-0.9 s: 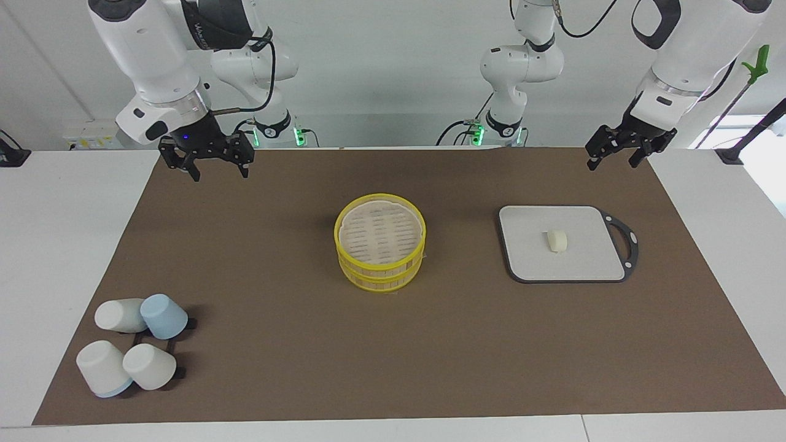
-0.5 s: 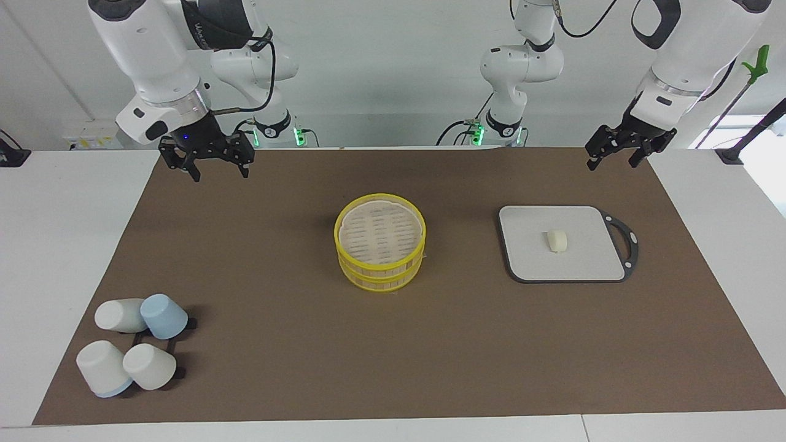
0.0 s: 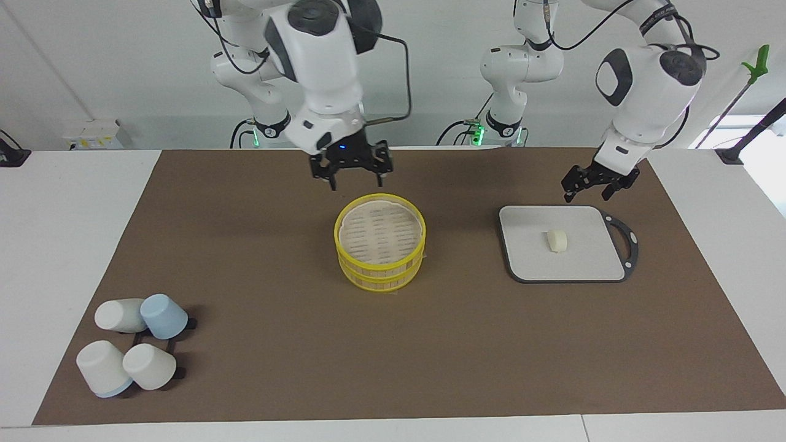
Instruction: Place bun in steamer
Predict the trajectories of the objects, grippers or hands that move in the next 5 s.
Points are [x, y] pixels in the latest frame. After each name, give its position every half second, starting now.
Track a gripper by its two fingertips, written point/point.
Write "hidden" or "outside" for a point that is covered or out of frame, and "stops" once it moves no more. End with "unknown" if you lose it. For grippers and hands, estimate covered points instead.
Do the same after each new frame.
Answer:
white bun: [558, 241] [558, 241] [558, 241] [559, 242] [565, 234] [576, 210] [581, 198] [550, 203] [445, 224] [395, 234] [385, 236]
yellow-rimmed steamer lid: [381, 233] [381, 233] [381, 233] [381, 233] [381, 233] [380, 233] [370, 235] [338, 244] [267, 260] [246, 264] [243, 264]
robot's left gripper: [568, 202]/[603, 199] [543, 232]/[574, 230] [543, 239]/[570, 237] [549, 245]/[562, 244] [559, 238]/[572, 237] [572, 203]/[587, 201] [569, 200]/[585, 197] [559, 202]/[574, 199] [432, 228]/[446, 224] [381, 239]/[394, 237] [373, 240]/[396, 237]
robot's right gripper: [337, 188]/[379, 185] [404, 213]/[441, 211] [412, 218]/[441, 214] [410, 231]/[430, 228] [411, 230]/[428, 228] [412, 231]/[424, 229] [416, 229]/[422, 228] [388, 234]/[392, 233] [317, 246]/[321, 245] [296, 248]/[300, 247] [296, 248]/[300, 247]

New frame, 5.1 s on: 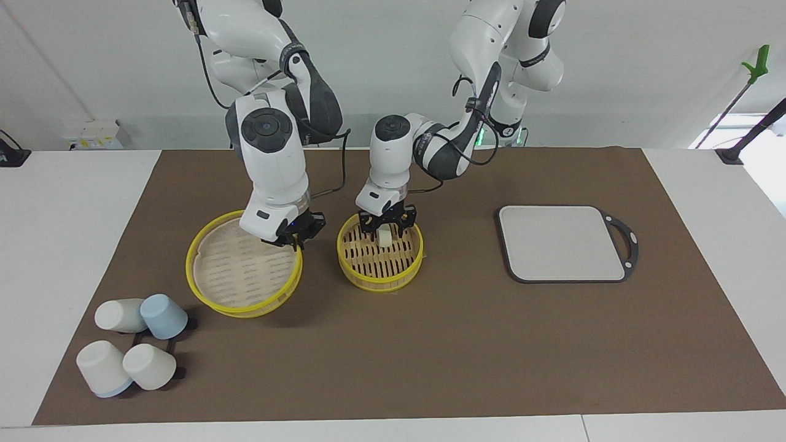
yellow-rimmed steamer lid: [243, 264] [298, 253] [361, 235] [377, 231] stops
robot's left gripper: [372, 240]/[398, 237] [436, 221]/[469, 210] [557, 205]/[593, 194] [591, 198]/[628, 191] [592, 179]/[629, 174] [591, 171]/[628, 168] stops
robot's right gripper: [296, 248]/[299, 247] [322, 244]/[326, 243] [423, 219]/[427, 218] [415, 226]/[419, 226] [420, 225]/[423, 225] [420, 227]/[424, 226] [412, 227]/[430, 222] [358, 220]/[390, 218] [257, 181]/[299, 179] [239, 175]/[281, 173] [210, 182]/[253, 181]

